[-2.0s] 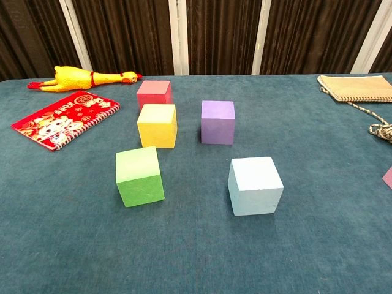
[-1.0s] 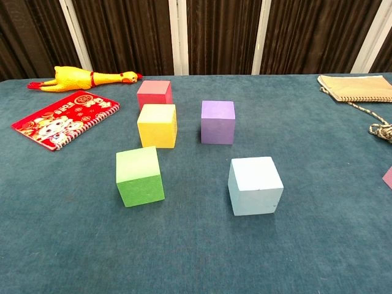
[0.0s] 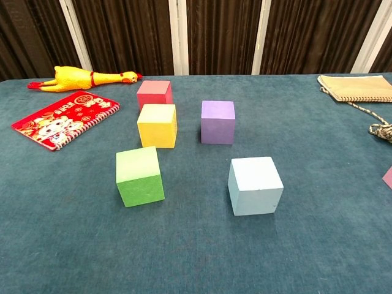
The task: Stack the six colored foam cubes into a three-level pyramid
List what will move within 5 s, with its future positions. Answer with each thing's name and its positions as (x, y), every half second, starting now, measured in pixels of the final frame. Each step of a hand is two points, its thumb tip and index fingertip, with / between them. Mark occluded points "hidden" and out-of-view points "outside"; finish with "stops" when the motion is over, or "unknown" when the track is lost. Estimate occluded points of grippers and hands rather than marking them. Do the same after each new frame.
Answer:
five-fingered robot hand: outside outside outside (0, 86)/(18, 52) (48, 104)/(71, 76) (86, 114)/(105, 86) (112, 123)/(129, 94) (135, 128)/(150, 98) (154, 131)/(166, 102) (157, 133)/(168, 105) (154, 132)/(164, 107)

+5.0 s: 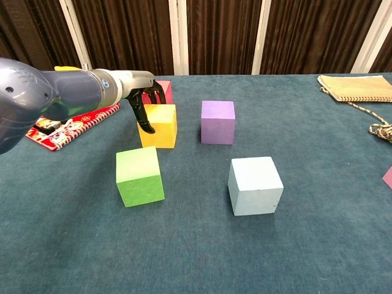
yellow foam cube: (157, 126) (158, 126) (161, 118) (175, 115) (181, 118) (186, 118) (188, 120) (192, 121) (199, 122) (203, 122) (203, 123)
purple foam cube: (218, 122) (218, 122) (218, 122) (218, 122) (219, 122) (220, 123) (221, 123) (226, 123) (234, 124) (238, 124) (238, 124)
five-fingered robot hand: (154, 132)/(164, 107) (156, 130)/(167, 107) (160, 122)/(168, 99) (174, 118)/(180, 96) (181, 122)/(187, 99) (186, 122)/(191, 99) (188, 124)/(193, 101) (192, 125)/(196, 102) (199, 126)/(203, 103) (203, 126)/(207, 102) (204, 127)/(208, 103)

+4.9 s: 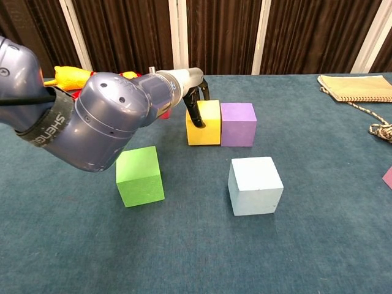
five-fingered robot hand: (204, 127)/(208, 103) (205, 127)/(208, 103) (206, 126)/(208, 103) (207, 127)/(210, 104) (208, 129)/(211, 105) (208, 129)/(211, 105) (207, 127)/(210, 103) (208, 127)/(210, 103) (208, 129)/(211, 104) (207, 130)/(212, 103) (205, 127)/(211, 95)

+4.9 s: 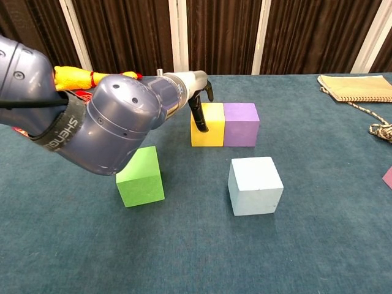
five-fingered robot hand: (206, 131)/(212, 101) (201, 118)/(209, 78) (159, 89)/(168, 47) (130, 75)/(140, 33) (125, 85)/(134, 47) (130, 96)/(139, 59) (141, 104)/(149, 68) (150, 108)/(158, 76) (154, 106)/(161, 81) (155, 104)/(161, 83) (161, 98)/(166, 77)

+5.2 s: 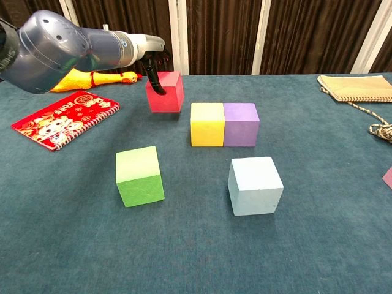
red foam cube: (165, 92) (157, 99) (153, 106) (160, 114) (165, 117) (168, 118) (168, 119) (168, 118) (167, 119) (169, 120) (171, 120)
five-fingered robot hand: (164, 94)/(169, 72) (156, 101)/(164, 79) (152, 107)/(162, 86) (159, 115)/(169, 94) (165, 118)/(174, 96) (169, 119)/(178, 97) (169, 121)/(178, 99) (169, 121)/(177, 97) (169, 122)/(176, 99) (172, 123)/(177, 100) (173, 123)/(179, 99)

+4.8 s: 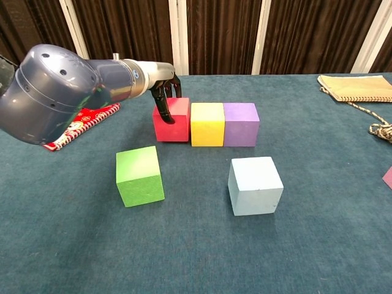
five-fingered robot hand: (173, 123)/(179, 99) (173, 124)/(179, 100) (174, 126)/(179, 102) (175, 127)/(181, 102) (173, 127)/(183, 93) (163, 122)/(178, 82) (127, 117)/(145, 84) (108, 131)/(128, 102) (115, 150)/(138, 116) (122, 157)/(148, 120) (121, 157)/(146, 125)

